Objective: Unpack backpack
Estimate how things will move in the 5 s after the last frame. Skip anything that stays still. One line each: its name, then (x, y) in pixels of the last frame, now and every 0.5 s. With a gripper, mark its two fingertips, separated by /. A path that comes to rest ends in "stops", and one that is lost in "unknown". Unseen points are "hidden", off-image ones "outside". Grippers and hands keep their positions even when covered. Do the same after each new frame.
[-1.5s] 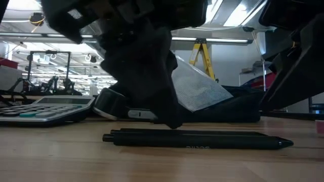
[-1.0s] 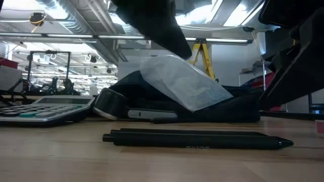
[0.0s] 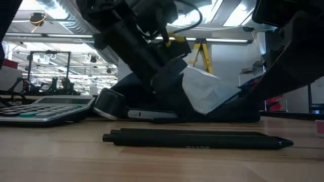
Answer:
black pen: (193, 120) (193, 120) (193, 120) (194, 120) (193, 120) (187, 120) (182, 120) (182, 121) (180, 123) (178, 125) (176, 125)
silver calculator: (45, 110) (45, 110) (45, 110) (45, 110) (44, 110) (34, 109) (23, 109) stops
black tape measure: (110, 104) (110, 104) (110, 104) (110, 104) (108, 104) (90, 103) (68, 102) (61, 102) stops
gray and black stapler: (151, 114) (151, 114) (151, 114) (153, 115) (150, 115) (128, 115) (100, 114) (91, 113) stops
left gripper: (197, 119)/(186, 114) (197, 119)/(185, 114) (196, 119)/(184, 114) (195, 120)/(185, 116) (193, 120)/(186, 117) (188, 120)/(181, 117) (184, 120)/(177, 118) (186, 121)/(180, 119) (192, 124)/(187, 121) (197, 126)/(194, 123) (200, 126)/(197, 122)
right gripper: (243, 103)/(242, 98) (240, 101)/(240, 96) (238, 99)/(238, 93) (242, 103)/(242, 98) (244, 105)/(244, 100) (247, 105)/(247, 100) (249, 106)/(249, 101) (250, 106)/(250, 101) (251, 106)/(251, 101) (252, 107)/(253, 102) (253, 107)/(254, 102)

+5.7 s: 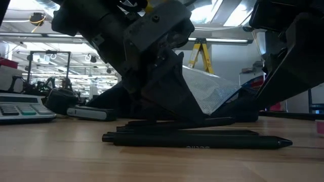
black pen: (176, 125) (175, 126) (173, 130) stops
left gripper: (202, 125)/(198, 122) (200, 126)/(198, 122) (197, 124)/(200, 120) (202, 110)/(193, 112) (183, 127)/(178, 123) (189, 131)/(185, 126) (191, 128)/(192, 124) (193, 126)/(198, 122) (193, 128)/(198, 123) (194, 127)/(199, 123) (198, 122)/(199, 118)

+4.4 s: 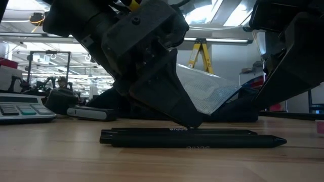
left gripper: (193, 128)/(198, 124) (197, 123)/(199, 119) (201, 118)/(199, 115) (195, 111)/(190, 108) (148, 98)/(142, 95) (100, 84)/(94, 81) outside outside outside outside outside
right gripper: (253, 109)/(253, 104) (252, 106)/(252, 100) (251, 103)/(251, 97) (247, 96)/(247, 91) (231, 73)/(232, 76) (215, 50)/(217, 60) (184, 40)/(188, 52) (144, 38)/(149, 50) (109, 50)/(116, 60) (84, 83)/(92, 87) (68, 103)/(76, 103)

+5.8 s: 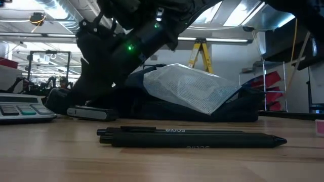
silver calculator: (20, 109) (20, 109) (20, 109) (20, 109) (20, 110) (19, 111) (18, 112) (18, 112) (20, 112) (23, 113) (25, 113)
left gripper: outside outside (21, 85)/(27, 83) (32, 98)/(39, 96) (34, 97)/(41, 95) (22, 65)/(28, 62) outside outside outside outside outside
right gripper: (66, 101)/(74, 103) (61, 94)/(68, 96) (55, 88)/(61, 92) (54, 95)/(59, 98) (59, 101)/(65, 100) (47, 63)/(55, 66) (43, 53)/(50, 57) (44, 62)/(49, 66) (40, 73)/(44, 77) (35, 86)/(40, 90) (41, 96)/(46, 100)

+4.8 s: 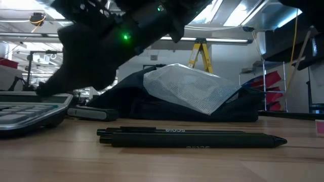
silver calculator: (25, 113) (25, 113) (25, 113) (25, 113) (24, 113) (20, 113) (8, 113) (22, 113) (24, 113) stops
left gripper: outside outside outside outside outside outside outside outside (89, 24)/(59, 34) (149, 26)/(143, 44) (162, 29)/(163, 49)
right gripper: (36, 92)/(42, 96) (48, 102)/(53, 105) (49, 100)/(54, 104) (50, 98)/(56, 102) (54, 100)/(60, 104) (50, 112)/(54, 113) (12, 105)/(13, 98) (75, 66)/(79, 69) (153, 60)/(158, 63) (224, 65)/(229, 68) (235, 69)/(241, 76)

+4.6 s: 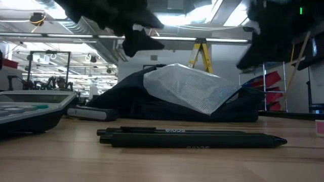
white mesh pouch: (191, 88) (190, 88) (189, 88) (190, 86) (196, 76) (202, 65) (212, 55) (233, 45) (247, 58) (242, 60) (233, 59)
left gripper: (164, 27)/(164, 47) (162, 30)/(163, 49) (160, 33)/(163, 52) (156, 34)/(159, 50) (141, 25)/(142, 34) (127, 16)/(125, 17) (119, 7)/(114, 6) (136, 1)/(127, 14) (170, 0)/(156, 16) (172, 0)/(156, 15) (165, 0)/(149, 13)
right gripper: (237, 66)/(242, 69) (234, 69)/(240, 78) (231, 73)/(238, 86) (228, 72)/(236, 88) (222, 52)/(231, 64) (216, 31)/(227, 40) (218, 13)/(228, 17) (247, 2)/(255, 4) (246, 2)/(255, 3) (235, 4)/(244, 4) (225, 6)/(232, 5)

